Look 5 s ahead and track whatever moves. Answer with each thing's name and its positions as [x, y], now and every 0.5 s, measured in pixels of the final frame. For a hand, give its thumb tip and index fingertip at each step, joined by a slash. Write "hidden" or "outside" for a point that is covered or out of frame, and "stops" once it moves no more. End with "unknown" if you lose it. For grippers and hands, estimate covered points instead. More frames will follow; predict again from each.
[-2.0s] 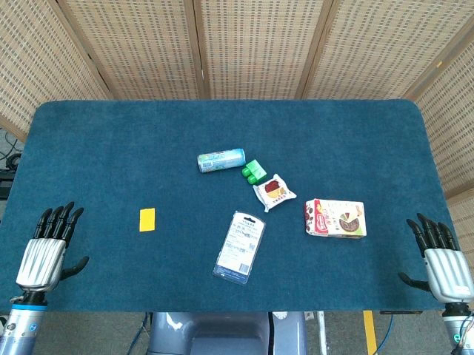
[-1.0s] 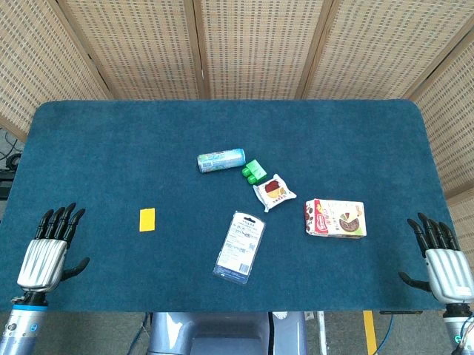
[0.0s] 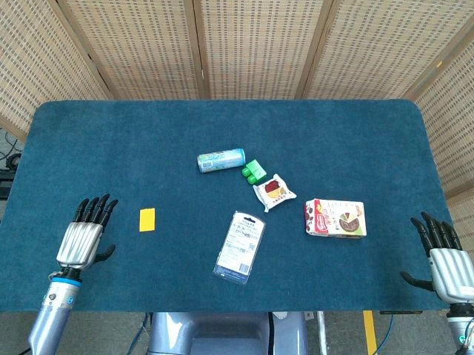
left robot hand: [114, 246]/[117, 200] [134, 238]/[139, 196] [143, 234]/[150, 194] [145, 233]/[153, 195] [145, 232]/[153, 195] [146, 227]/[153, 192] [145, 223]/[152, 188] [144, 223]/[150, 190] [143, 223]/[147, 205] [146, 226]/[148, 212] [144, 227]/[147, 217]

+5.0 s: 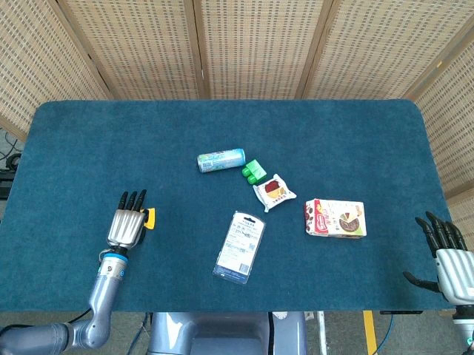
yellow tape piece: [148, 218] [148, 218] [148, 218] [148, 218] [148, 218] [148, 218] [149, 218] [149, 217] [149, 216] [148, 213] [148, 208]
left robot hand: [144, 227]/[147, 217] [144, 227]/[145, 217] [143, 227]/[145, 217] [144, 227]/[146, 218] [145, 227]/[146, 219] [145, 227]/[147, 219] [145, 226]/[147, 219] [145, 225]/[147, 218] [145, 222]/[146, 216] [143, 216]/[145, 210] [144, 208]/[145, 200]

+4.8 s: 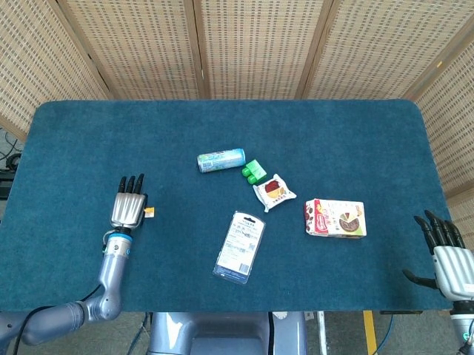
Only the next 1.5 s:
yellow tape piece: [148, 212] [149, 202] [149, 196] [132, 217]
left robot hand: [144, 213]/[145, 206] [144, 201]/[145, 192] [143, 194]/[144, 184] [127, 214]/[128, 184]

